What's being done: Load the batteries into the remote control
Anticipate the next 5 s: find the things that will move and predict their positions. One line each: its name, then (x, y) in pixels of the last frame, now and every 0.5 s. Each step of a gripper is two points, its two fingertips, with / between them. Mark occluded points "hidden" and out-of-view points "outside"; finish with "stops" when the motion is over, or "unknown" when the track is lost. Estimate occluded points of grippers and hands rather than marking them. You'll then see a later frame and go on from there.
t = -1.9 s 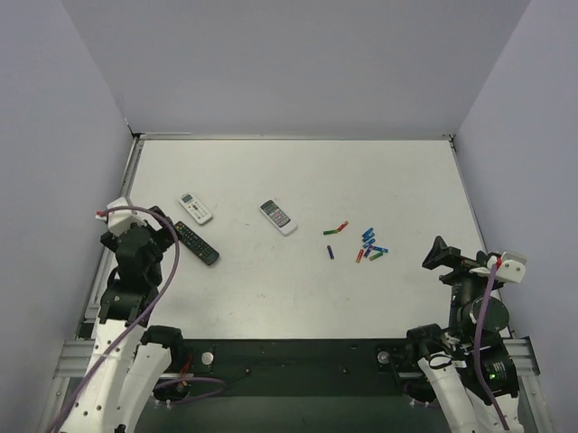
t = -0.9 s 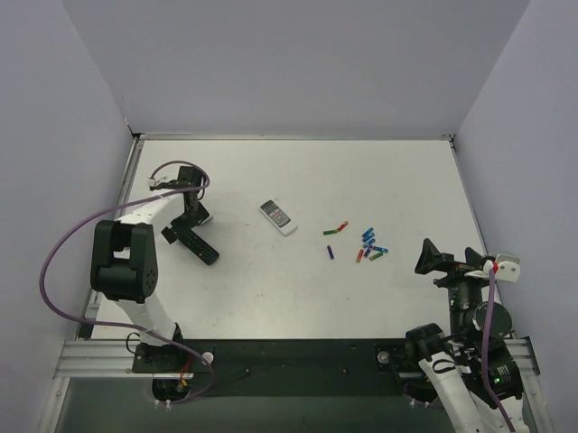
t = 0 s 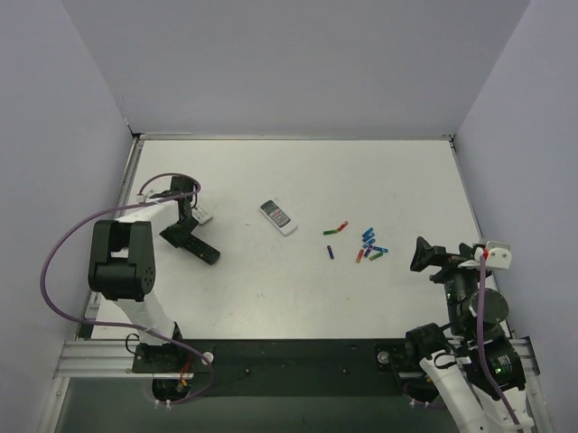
black remote control: (194, 244) (209, 242) (240, 221) (266, 209) (274, 212) (282, 219) (293, 227) (292, 228) (280, 232) (273, 235) (271, 236)
black battery cover: hidden hidden hidden hidden (283, 243) (290, 247) (301, 252) (299, 253) (287, 256) (275, 260) (272, 262)
robot's left gripper: (176, 247)/(187, 234) (190, 248)/(202, 235) (234, 209)/(244, 199) (263, 192)/(266, 185) (270, 190)/(272, 184) (253, 189)/(270, 182) (272, 210)/(293, 205) (290, 218)/(298, 216) (275, 222)/(278, 221) stops
robot's right gripper: (420, 237)/(458, 242) (362, 227)/(391, 225) (307, 229)/(322, 232) (277, 223)/(283, 227) (267, 226)/(267, 227) (274, 235)/(282, 233) (289, 243)/(300, 239) (292, 244)/(304, 239) (287, 240)/(311, 228) (288, 274)/(297, 243) (281, 291)/(280, 255)

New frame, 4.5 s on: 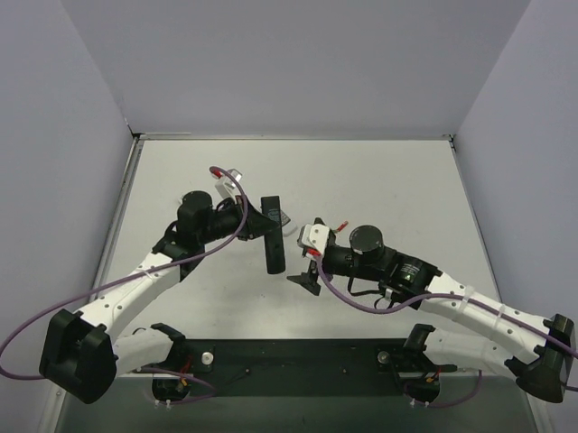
black remote control: (273, 235) (271, 236) (272, 237) (273, 238) (271, 239) (269, 238) (268, 236) (268, 235) (267, 235) (266, 243) (265, 247)
black battery cover: (275, 261) (272, 262) (273, 263) (274, 264) (272, 265) (270, 264) (270, 262) (270, 262) (270, 262) (268, 269) (265, 273)
robot's left gripper: (275, 223)/(278, 223) (275, 224)/(277, 225) (277, 226)/(279, 226) (276, 225)/(279, 225) (275, 229)/(278, 229) (271, 224)/(274, 225) (271, 224)/(274, 224) (271, 223)/(274, 223) (270, 224)/(273, 224) (268, 230)/(271, 230) (268, 235)/(271, 236)
robot's right gripper: (287, 275)/(296, 244) (281, 290)/(280, 255) (274, 284)/(273, 251) (274, 280)/(273, 252) (272, 272)/(272, 260) (272, 286)/(270, 266) (272, 282)/(271, 252) (271, 278)/(270, 247) (270, 277)/(269, 251) (270, 273)/(269, 258) (268, 274)/(267, 264)

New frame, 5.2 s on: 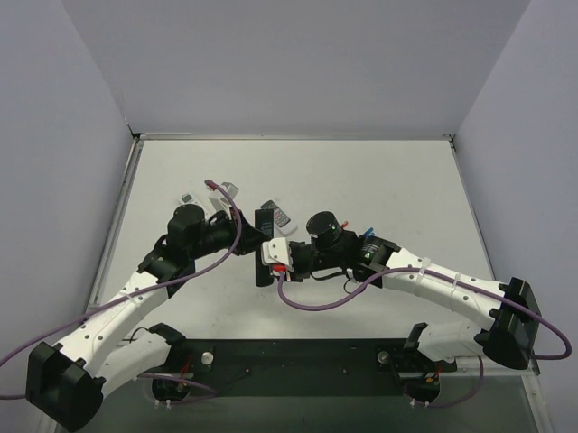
black remote control: (265, 248) (266, 244) (271, 244) (260, 253) (252, 263) (254, 272) stops
black battery cover: (265, 273) (276, 271) (329, 284) (338, 279) stops
robot's left gripper: (267, 235)/(270, 237) (268, 232)/(271, 233) (272, 234)/(275, 234) (257, 232)/(260, 232) (251, 258)/(254, 257) (253, 260)/(256, 260) stops
robot's right gripper: (269, 275)/(267, 266) (268, 267)/(268, 259) (277, 261)/(278, 251) (303, 242)/(327, 224) (321, 238)/(336, 233) (325, 250)/(335, 247) (341, 248)/(352, 247) (362, 241)/(370, 242) (369, 241)/(375, 242) (370, 238)/(374, 239) (371, 242)/(374, 243)

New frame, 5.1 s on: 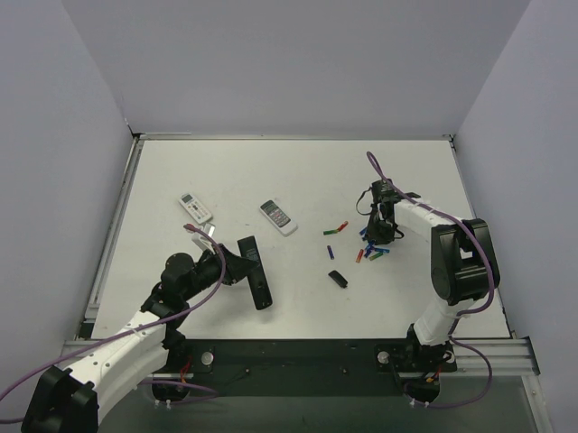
black remote control: (255, 273) (255, 273) (255, 272) (260, 260) (263, 246) (263, 237) (261, 233) (261, 231) stops
blue battery: (369, 244) (368, 246) (368, 245) (323, 233) (287, 247) (278, 256) (277, 255) (276, 254) stops
robot's left gripper: (255, 261)/(258, 262) (255, 261)/(258, 261) (255, 261)/(258, 261) (258, 252)/(261, 252) (263, 233)/(264, 233) (262, 225)/(264, 225) (261, 220)/(262, 220) stops
robot's right gripper: (371, 242)/(374, 243) (370, 242)/(372, 242) (368, 240)/(369, 241) (325, 217)/(326, 217) (279, 235)/(280, 235) (272, 245)/(273, 244) (271, 244)/(271, 244) (271, 245)/(271, 244) (271, 247)/(271, 246) (267, 251)/(271, 248) (267, 252)/(272, 247)

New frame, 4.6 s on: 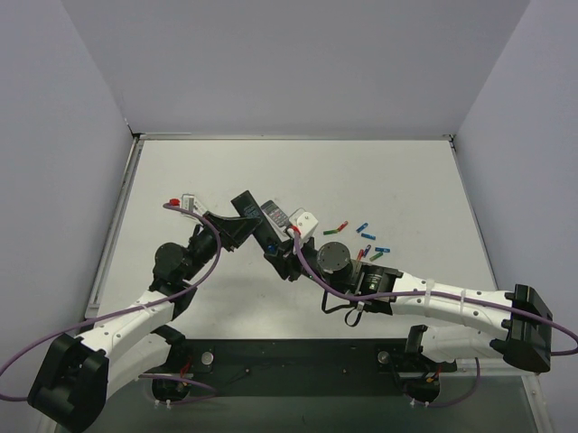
black remote control: (258, 228) (258, 229) (258, 230) (258, 231) (263, 236) (269, 240) (272, 241) (273, 242) (273, 243) (275, 243) (277, 244)
blue battery: (274, 251) (274, 251) (274, 252) (274, 252) (278, 258) (282, 263) (283, 266) (282, 268) (282, 269) (282, 270) hidden
robot's left gripper: (259, 217)/(260, 217) (259, 218)/(259, 218) (258, 219)/(259, 219) (258, 220)/(258, 220) (260, 223)/(261, 222) (269, 228)/(269, 228) (274, 229)/(274, 229) (276, 231)/(276, 230) (276, 231)/(277, 231) (278, 233)/(279, 232) (281, 233)/(281, 233)
robot's right gripper: (267, 252)/(271, 248) (268, 252)/(272, 247) (268, 251)/(273, 247) (268, 252)/(275, 247) (276, 246)/(284, 239) (289, 255)/(295, 243) (288, 257)/(289, 251) (285, 260)/(285, 255) (284, 261)/(285, 256) (287, 266)/(287, 257) (283, 270)/(282, 263)

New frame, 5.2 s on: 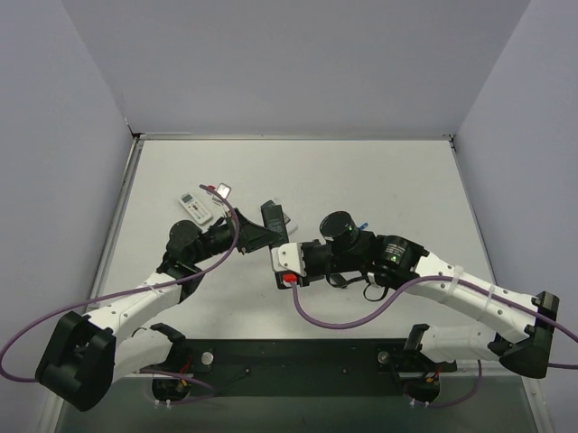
black remote control: (278, 244) (278, 244) (277, 244) (274, 242) (269, 249) (266, 260) (264, 264) (264, 264) (264, 264) (265, 262) (264, 255)
blue battery: hidden hidden hidden hidden (276, 274) (272, 283) (269, 288) (268, 288) (269, 287) (271, 285) (273, 277)
blue battery: (362, 227) (362, 227) (362, 227) (362, 227) (362, 227) hidden (362, 227) (362, 227) (361, 227) hidden (281, 250)
robot's left gripper: (282, 234)/(282, 234) (282, 235)/(282, 234) (281, 231)/(281, 231) (278, 228)/(278, 228) (271, 238)/(273, 239) (267, 248)/(269, 248) (265, 253)/(268, 253) (264, 253)/(267, 253) (264, 253)/(267, 253) (265, 251)/(267, 251) (263, 244)/(265, 243)
robot's right gripper: (281, 270)/(280, 263) (280, 268)/(279, 265) (278, 266)/(278, 264) (275, 264)/(275, 261) (280, 271)/(281, 246) (337, 214)/(367, 204) (361, 217)/(374, 218) (358, 225)/(363, 226) (359, 228)/(360, 228) (342, 223)/(342, 223) (290, 255)/(290, 255)

